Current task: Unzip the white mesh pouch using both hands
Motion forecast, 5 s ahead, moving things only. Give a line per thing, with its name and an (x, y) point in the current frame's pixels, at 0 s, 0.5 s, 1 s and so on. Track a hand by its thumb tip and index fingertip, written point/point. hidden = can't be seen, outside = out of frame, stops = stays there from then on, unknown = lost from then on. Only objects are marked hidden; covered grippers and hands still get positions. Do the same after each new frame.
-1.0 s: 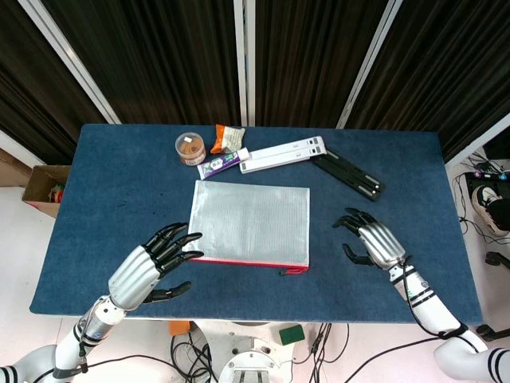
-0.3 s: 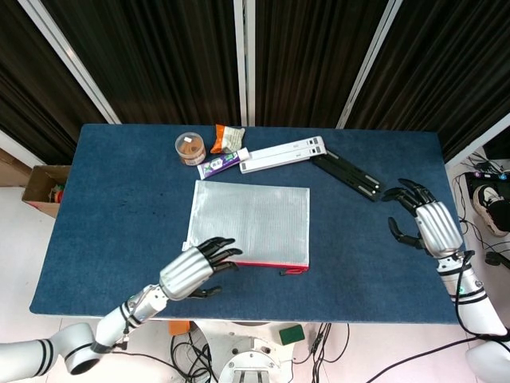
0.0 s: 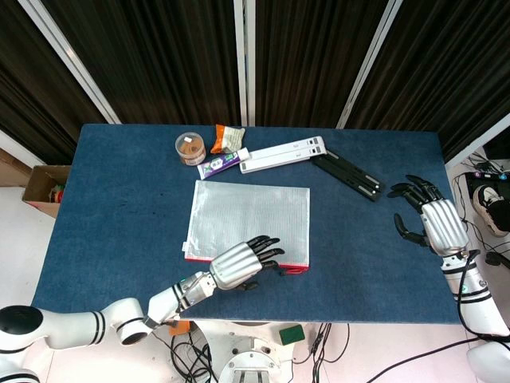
white mesh pouch with red zipper: (249, 225) (249, 225) (249, 225) (249, 225) (248, 224) (245, 219) (237, 215) (232, 213) (230, 213) stops
left robot hand: (258, 285)/(283, 272) (276, 279)/(292, 266) (281, 278)/(294, 267) (284, 277)/(295, 267) (281, 273)/(291, 265) (277, 256)/(282, 250) (266, 221)/(269, 219) (256, 213)/(257, 210) (252, 213)/(253, 209) (246, 211)/(248, 208) (238, 209)/(239, 205)
right robot hand: (396, 214)/(387, 195) (398, 216)/(389, 198) (399, 218)/(391, 199) (403, 218)/(395, 199) (406, 219)/(398, 200) (392, 223)/(382, 204) (343, 238)/(334, 219) (296, 221)/(285, 207) (275, 219)/(266, 208) (267, 218)/(261, 210) (263, 209)/(261, 203)

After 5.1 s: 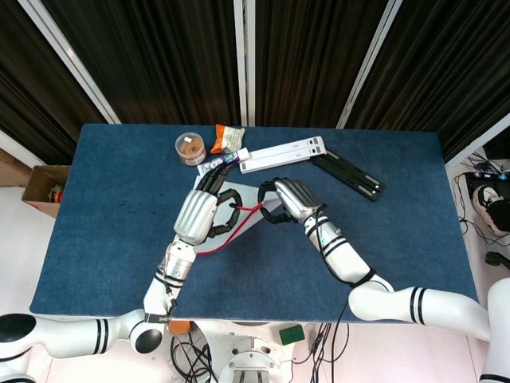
white mesh pouch with red zipper: (228, 210) (228, 206) (230, 201) (232, 199) (233, 197) (240, 189) (244, 184) (245, 186) (247, 198) (259, 219) (261, 226)
left robot hand: (237, 209)/(238, 205) (234, 211)/(234, 207) (229, 210)/(230, 206) (225, 208)/(225, 204) (220, 208)/(220, 204) (206, 212)/(206, 208) (182, 215)/(182, 211) (161, 220)/(161, 215) (151, 221)/(152, 202) (124, 224)/(119, 196) (95, 227)/(88, 197)
right robot hand: (262, 208)/(261, 202) (259, 202)/(258, 196) (262, 195)/(261, 189) (264, 190)/(264, 185) (263, 189)/(264, 184) (272, 185)/(272, 179) (286, 184)/(286, 178) (294, 187)/(294, 181) (293, 211)/(291, 200) (313, 263)/(298, 220) (341, 267)/(330, 218)

